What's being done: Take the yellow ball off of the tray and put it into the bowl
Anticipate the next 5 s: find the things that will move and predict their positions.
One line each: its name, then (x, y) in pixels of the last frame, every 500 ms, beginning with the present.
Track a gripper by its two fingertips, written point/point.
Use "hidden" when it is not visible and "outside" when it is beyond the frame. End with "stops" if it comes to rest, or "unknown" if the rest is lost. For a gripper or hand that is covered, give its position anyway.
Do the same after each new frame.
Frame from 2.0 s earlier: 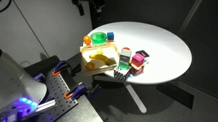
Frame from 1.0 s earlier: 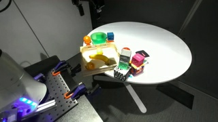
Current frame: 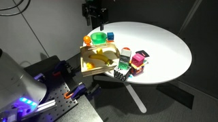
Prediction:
gripper: (101, 31)/(89, 26) (101, 37)/(90, 33) (100, 40)/(89, 36) (101, 41)/(89, 37) (102, 45)/(90, 42) (103, 46)/(92, 45) (104, 46)/(93, 46) (104, 48)/(94, 48) (105, 50)/(95, 50) (104, 52)/(97, 51) (102, 49)/(95, 49)

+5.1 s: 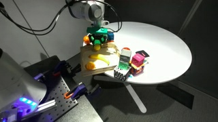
yellow ball: (97, 47) (96, 42) (94, 36) (94, 32) (95, 36) (96, 39) stops
gripper: (101, 48)/(94, 47) (100, 41)/(94, 41) (97, 36)/(91, 34) (97, 33)/(91, 31) (101, 32)/(92, 30) (103, 33)/(94, 31) (105, 35)/(96, 32) (105, 36)/(96, 33) (105, 36)/(95, 32) (99, 35)/(90, 31) (96, 31)/(87, 28)

